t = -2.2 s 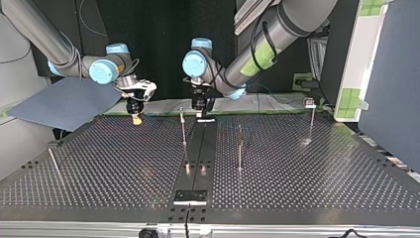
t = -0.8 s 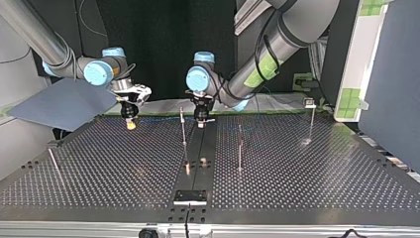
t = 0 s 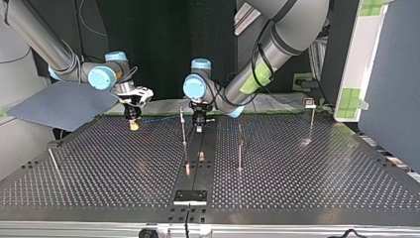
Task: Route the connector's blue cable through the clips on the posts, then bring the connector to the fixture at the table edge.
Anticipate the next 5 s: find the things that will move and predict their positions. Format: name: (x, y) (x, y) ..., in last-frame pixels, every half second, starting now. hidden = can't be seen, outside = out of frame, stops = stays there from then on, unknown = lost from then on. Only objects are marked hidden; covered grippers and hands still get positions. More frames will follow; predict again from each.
robot's left gripper: (199, 131) (199, 135) (199, 135) (201, 133) (201, 129) (198, 122) (191, 109) (189, 110) (185, 106) stops

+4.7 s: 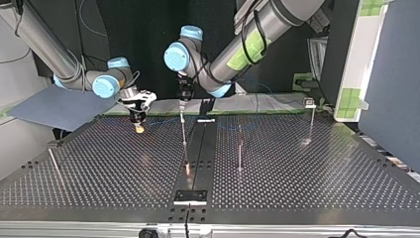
small connector: (142, 128) (142, 128) (142, 128) (142, 128) (142, 128) (142, 128) (143, 127) (143, 127) (140, 128) (129, 133) (111, 140)
robot's left gripper: (184, 106) (183, 105) (178, 97) (189, 88) (198, 78) (204, 70) (212, 63) (222, 53) (225, 42) stops
robot's right gripper: (142, 127) (142, 127) (142, 127) (143, 126) (143, 126) (142, 126) (142, 126) (143, 125) (142, 126) (130, 131) (111, 140)

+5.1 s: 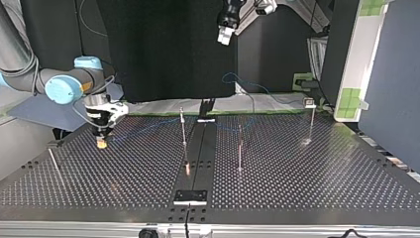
blue cable: (221, 128) (214, 129) (205, 123) (206, 126) (207, 128) (208, 129) (205, 124) stops
small connector: (106, 141) (75, 142) (48, 133) (52, 129) (56, 125) (61, 127) (52, 131) (54, 134) stops
robot's left gripper: (223, 42) (225, 39) (227, 36) (227, 37) (232, 38) (228, 40) (235, 35) (223, 38) (218, 43) stops
robot's right gripper: (106, 141) (75, 142) (47, 133) (29, 130) (51, 124) (60, 128) (49, 132) (45, 138) (59, 136) (60, 134) (52, 134)

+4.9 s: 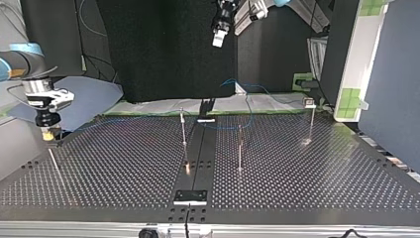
robot's right gripper: (53, 134) (53, 136) (54, 139) (56, 138) (56, 139) stops

